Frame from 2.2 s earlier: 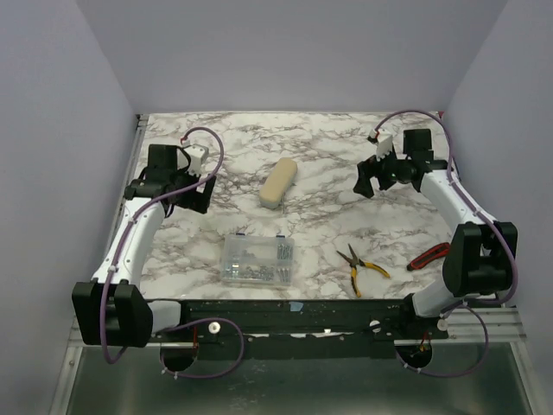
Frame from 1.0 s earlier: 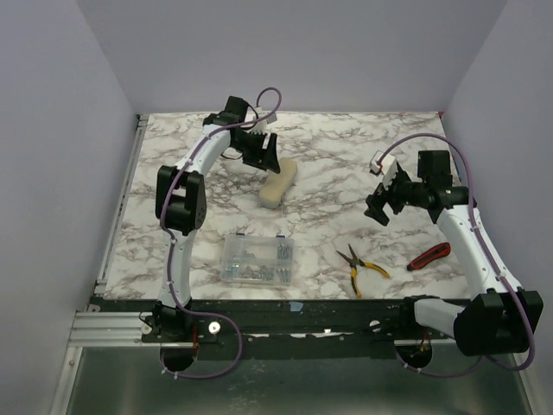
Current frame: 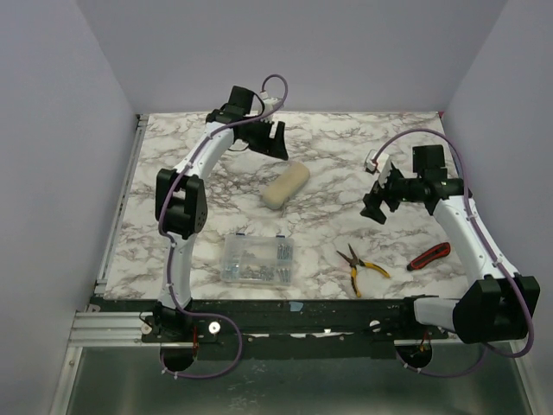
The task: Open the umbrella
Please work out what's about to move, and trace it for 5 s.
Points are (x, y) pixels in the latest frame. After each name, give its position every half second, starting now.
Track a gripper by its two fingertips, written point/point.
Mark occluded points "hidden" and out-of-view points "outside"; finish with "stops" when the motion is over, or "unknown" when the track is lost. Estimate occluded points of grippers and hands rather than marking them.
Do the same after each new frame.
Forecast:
beige umbrella case: (286, 185) (290, 192) (295, 204) (294, 204) (294, 204) (295, 205) (297, 206) (299, 207) stops
robot's left gripper: (275, 154)/(289, 158) (293, 178)/(301, 181) (277, 181)/(289, 188) (243, 184)/(255, 189) (246, 195)/(253, 196) (261, 206)/(267, 206) (272, 214)/(277, 216) (274, 213)/(281, 214) (279, 214)/(279, 214) (267, 206)/(267, 206) (262, 204)/(268, 205)
robot's right gripper: (360, 212)/(373, 186) (355, 211)/(366, 183) (329, 215)/(334, 186) (295, 222)/(301, 194) (299, 222)/(305, 196) (304, 219)/(308, 201) (306, 220)/(310, 204) (308, 221)/(312, 206) stops

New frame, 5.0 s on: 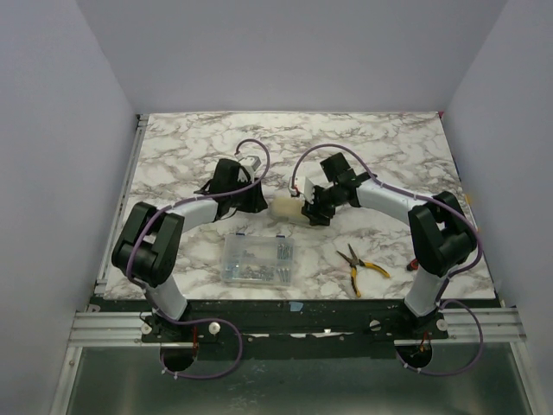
beige umbrella case: (299, 211) (315, 212) (319, 214) (320, 214) (321, 214) (321, 217) (318, 220) (317, 216) (323, 218) stops
robot's left gripper: (262, 204)/(268, 205) (266, 213)/(277, 220) (284, 214)/(292, 224) (292, 220)/(296, 226) (293, 220)/(293, 220) (292, 216)/(293, 216) (294, 215)/(295, 215) (294, 217)/(297, 221) (305, 217)/(309, 225) (316, 215)/(320, 222) (307, 230)/(313, 241)
robot's right gripper: (310, 224)/(312, 209) (331, 222)/(331, 208) (335, 224)/(333, 209) (335, 224)/(333, 209) (336, 224)/(333, 210) (338, 225)/(333, 210) (335, 225)/(327, 208) (337, 199)/(341, 174) (336, 199)/(352, 192) (330, 219)/(344, 223) (328, 219)/(337, 222)

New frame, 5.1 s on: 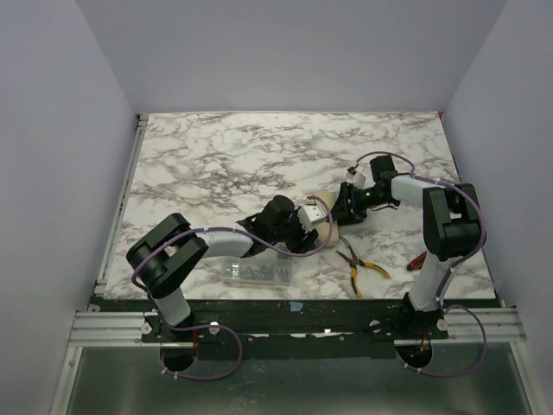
beige umbrella case: (327, 219) (325, 215) (324, 214) (323, 214) (324, 213) (325, 212) (327, 210) (330, 208) (332, 205) (334, 203) (336, 202)
robot's left gripper: (310, 234)/(316, 247) (311, 236)/(316, 243) (311, 236)/(311, 236) (309, 213)/(311, 216) (311, 222)/(318, 234) (309, 225)/(316, 234) (307, 224)/(314, 233) (316, 214)/(323, 221) (305, 224)/(311, 232) (324, 208)/(330, 216) (320, 216)/(325, 224)
robot's right gripper: (327, 220)/(335, 224) (325, 216)/(332, 221) (326, 216)/(333, 219) (327, 215)/(333, 217) (327, 214)/(334, 216) (328, 213)/(335, 215) (329, 212)/(335, 214) (332, 209)/(339, 211) (336, 206)/(343, 208) (337, 204)/(345, 206) (339, 203)/(347, 204)

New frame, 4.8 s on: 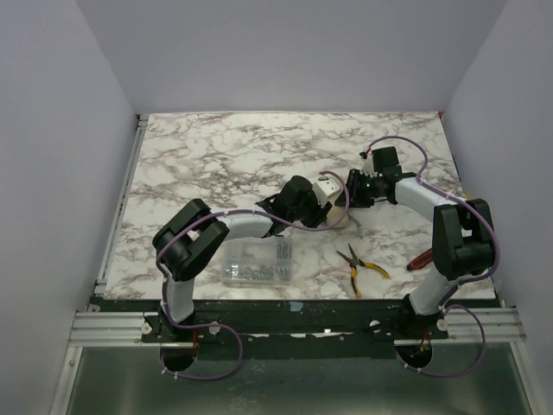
beige umbrella case: (335, 201) (337, 202) (340, 202) (340, 202) (342, 202) (340, 204) (339, 206) (337, 207) (333, 211) (329, 213) (328, 214)
robot's left gripper: (321, 211)/(327, 219) (319, 216)/(324, 225) (319, 210)/(329, 218) (319, 213)/(330, 220) (319, 217)/(331, 223) (307, 220)/(318, 226) (330, 220)/(336, 229) (323, 230)/(330, 242) (324, 227)/(328, 232) (320, 229)/(321, 231) (315, 219)/(315, 219)
robot's right gripper: (338, 203)/(347, 205) (339, 203)/(347, 204) (341, 203)/(349, 205) (342, 204)/(350, 206) (343, 203)/(351, 205) (342, 206)/(349, 207) (339, 208)/(346, 209) (337, 209)/(344, 211) (336, 210)/(342, 211) (334, 213)/(340, 213) (333, 214)/(339, 213)

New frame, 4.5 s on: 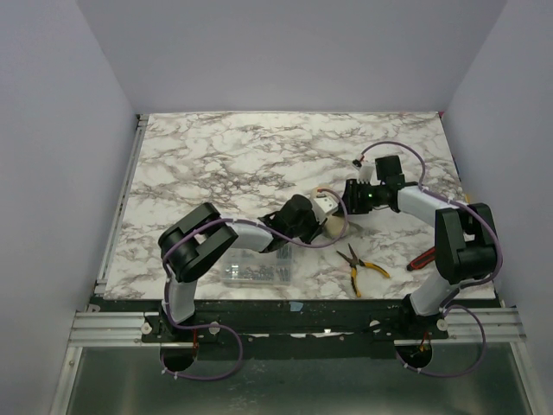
beige umbrella case: (329, 213) (328, 214) (328, 213) (331, 210) (334, 208) (333, 209) (333, 211) (330, 204) (332, 198) (335, 196) (337, 195)
robot's left gripper: (320, 229)/(322, 231) (315, 219)/(315, 219) (301, 207)/(302, 207) (302, 207)/(303, 208) (312, 214)/(312, 214) (310, 214)/(310, 214) (304, 217)/(304, 217) (307, 218)/(307, 218) (317, 218)/(317, 219) stops
robot's right gripper: (334, 213)/(340, 213) (333, 214)/(339, 213) (331, 215)/(336, 213) (330, 196)/(344, 188) (338, 219)/(350, 202) (343, 216)/(348, 202) (346, 218)/(348, 206) (338, 199)/(350, 179) (339, 195)/(360, 196) (330, 198)/(348, 212) (335, 203)/(338, 206)

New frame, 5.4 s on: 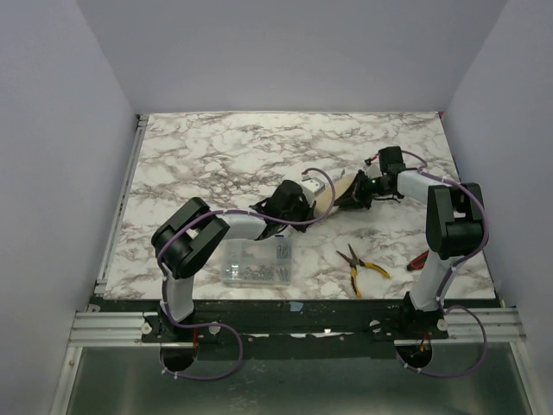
beige umbrella case: (335, 195) (334, 199) (334, 204) (334, 210) (334, 212) (333, 212) (331, 211) (328, 209) (325, 209) (324, 209) (321, 207)
robot's left gripper: (314, 220)/(314, 221) (311, 221)/(311, 221) (310, 225)/(310, 225) (311, 222)/(312, 223) (318, 211)/(318, 211) (322, 204)/(322, 204) (300, 183)/(320, 197) (296, 181)/(316, 196) (297, 188)/(317, 202) (297, 193)/(319, 204) (290, 202)/(305, 207)
robot's right gripper: (337, 205)/(337, 206) (340, 209)/(340, 210) (341, 214)/(341, 215) (342, 220)/(342, 220) (342, 222)/(343, 222) (342, 223)/(343, 223) (338, 218)/(344, 219) (333, 205)/(338, 207) (315, 197)/(322, 201) (301, 191)/(309, 197) (315, 183)/(327, 186)

